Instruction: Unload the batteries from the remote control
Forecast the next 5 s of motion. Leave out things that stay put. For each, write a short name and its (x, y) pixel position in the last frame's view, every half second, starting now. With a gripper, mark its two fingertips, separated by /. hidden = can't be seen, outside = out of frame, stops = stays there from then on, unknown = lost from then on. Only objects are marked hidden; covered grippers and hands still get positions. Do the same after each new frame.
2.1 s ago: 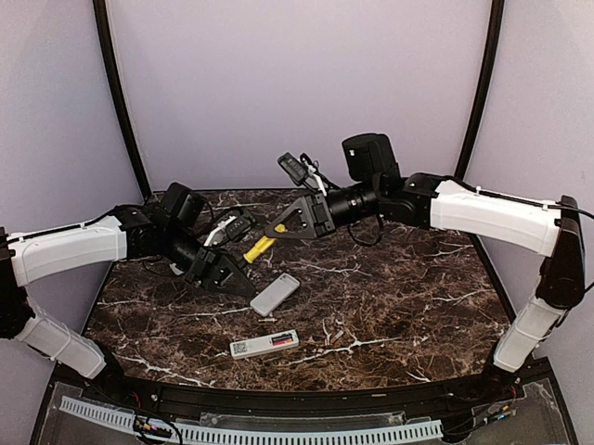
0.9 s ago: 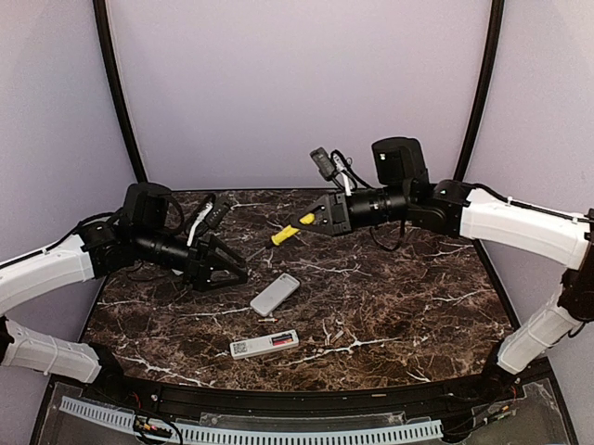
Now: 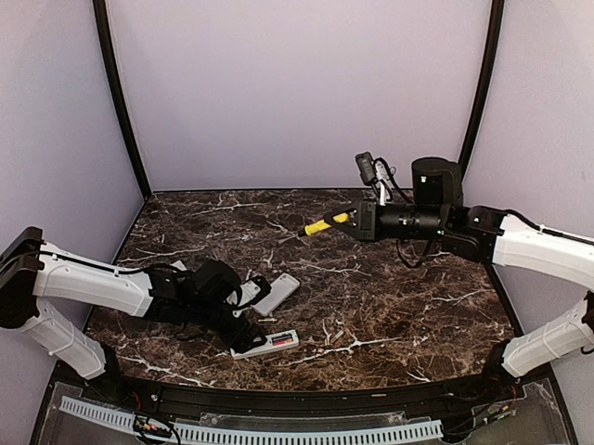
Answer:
yellow-handled screwdriver: (315, 228) (315, 224) (314, 224) (316, 237) (320, 253) (318, 281) (310, 295) (305, 304) (305, 305) (303, 306) (300, 307)
robot's left gripper: (247, 324)/(266, 342) (256, 334)/(273, 353) (254, 336)/(271, 354) (248, 338)/(262, 352) (254, 343)/(263, 353) stops
robot's right gripper: (325, 219)/(328, 219) (324, 216)/(327, 216) (324, 216)/(327, 216) (324, 213)/(327, 213) (328, 227)/(332, 227) (325, 282)/(329, 281) (313, 291)/(317, 290) (308, 296)/(312, 295) (309, 295)/(313, 294) (308, 295)/(312, 294) (313, 294)/(317, 294)

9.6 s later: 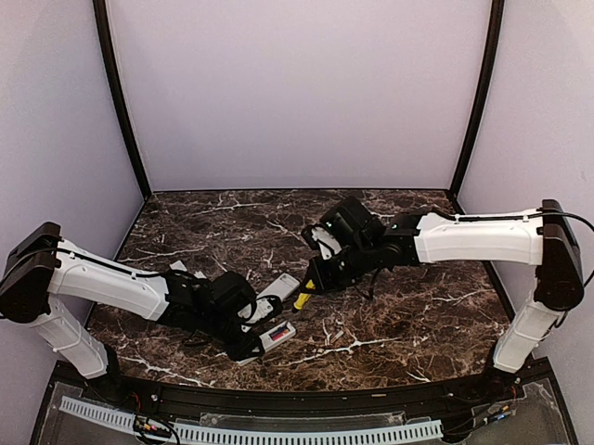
yellow-handled screwdriver: (300, 303) (300, 303) (300, 303) (299, 304) (304, 302) (307, 303) (307, 303) (310, 295) (311, 291) (315, 286) (319, 283)
white remote control: (265, 343) (265, 343) (265, 343) (265, 343) (265, 343) (265, 343) (264, 342) (264, 339) (266, 340) (271, 341) (284, 341)
robot's left gripper: (256, 343)/(263, 354) (256, 343)/(263, 354) (256, 343)/(263, 354) (256, 343)/(263, 354) (256, 343)/(263, 354) (256, 343)/(263, 354) (254, 341)/(263, 351) (244, 325)/(269, 336) (241, 342)/(269, 346) (252, 356)/(278, 357) (285, 353)/(309, 355)
robot's right gripper: (302, 290)/(307, 289) (303, 291)/(308, 290) (303, 291)/(308, 290) (302, 291)/(307, 290) (308, 290)/(312, 290) (309, 296)/(313, 298) (314, 285)/(318, 287) (316, 283)/(320, 284) (318, 279)/(322, 280) (321, 276)/(325, 277) (324, 272)/(328, 273)

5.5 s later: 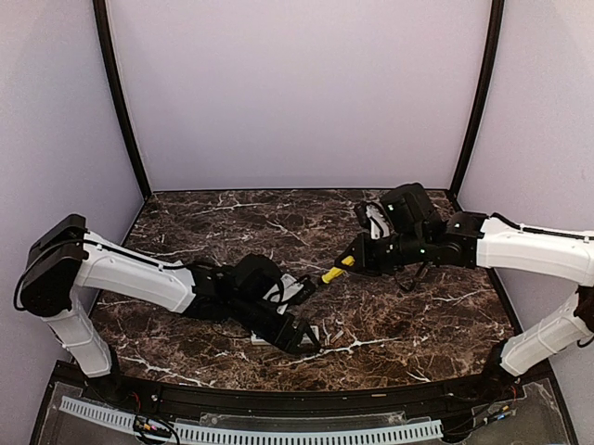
yellow-handled screwdriver: (329, 276) (333, 278) (333, 279) (332, 280) (330, 279) (321, 288) (309, 305) (304, 315) (301, 317) stops
robot's left gripper: (299, 340)/(319, 349) (272, 312)/(290, 323) (267, 316)/(287, 330) (266, 326)/(284, 338) (262, 334)/(278, 346) (262, 338)/(278, 354) (258, 341)/(271, 354) (257, 347)/(268, 358) stops
robot's right gripper: (336, 264)/(340, 265) (339, 267)/(344, 268) (340, 268)/(344, 269) (339, 269)/(343, 270) (338, 268)/(342, 269) (331, 272)/(335, 273) (313, 297)/(317, 298) (309, 305)/(313, 305) (305, 305)/(310, 306) stops

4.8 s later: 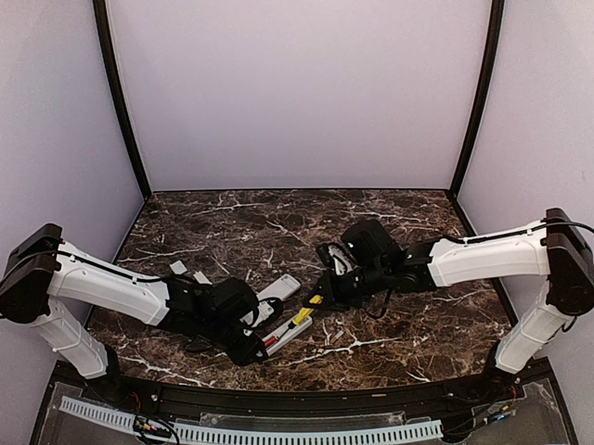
yellow-handled screwdriver: (299, 318) (298, 317) (298, 317) (291, 316) (295, 311) (314, 293) (327, 279) (330, 276) (330, 276) (330, 277) (320, 287)
white remote control: (283, 335) (283, 335) (283, 335) (283, 335) (283, 335) (284, 324) (285, 314) (286, 312) (281, 314) (273, 316) (276, 318)
purple battery: (271, 344) (271, 344) (271, 344) (272, 344) (272, 344) (272, 334) hidden hidden hidden (261, 326) (265, 328)
robot's left gripper: (257, 348)/(266, 358) (257, 348)/(266, 358) (257, 348)/(266, 358) (257, 348)/(266, 358) (257, 348)/(266, 358) (260, 347)/(269, 355) (265, 334)/(271, 333) (268, 338)/(271, 330) (266, 336)/(268, 329) (248, 327)/(257, 330) (251, 328)/(261, 336)
robot's right gripper: (303, 306)/(307, 307) (304, 305)/(307, 306) (304, 305)/(308, 306) (296, 303)/(299, 305) (302, 300)/(306, 302) (324, 280)/(328, 281) (337, 268)/(341, 270) (340, 265)/(344, 266) (342, 261)/(345, 263) (341, 265)/(345, 267) (324, 278)/(328, 280)

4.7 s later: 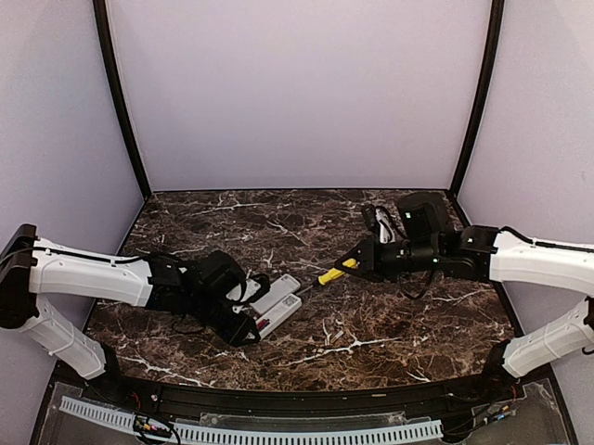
yellow-handled screwdriver: (327, 277) (314, 296) (303, 311) (299, 307) (296, 307) (294, 302) (289, 301) (287, 303) (286, 304) (294, 301) (305, 299)
purple battery: (263, 326) (267, 329) (270, 331) (270, 331) (270, 331) (269, 331) hidden hidden (228, 352) stops
robot's left gripper: (248, 331)/(258, 338) (253, 334)/(263, 343) (256, 333)/(265, 342) (256, 333)/(265, 342) (256, 333)/(266, 343) (256, 333)/(266, 343) (256, 333)/(266, 343) (251, 327)/(267, 340) (236, 318)/(260, 333) (244, 326)/(264, 336) (248, 327)/(266, 334)
robot's right gripper: (336, 266)/(340, 267) (316, 291)/(320, 292) (309, 299)/(313, 300) (306, 294)/(310, 295) (302, 296)/(306, 296) (304, 295)/(308, 297) (295, 293)/(298, 295) (292, 295)/(295, 296) (292, 294)/(295, 296) (305, 287)/(308, 289) (315, 289)/(319, 290)

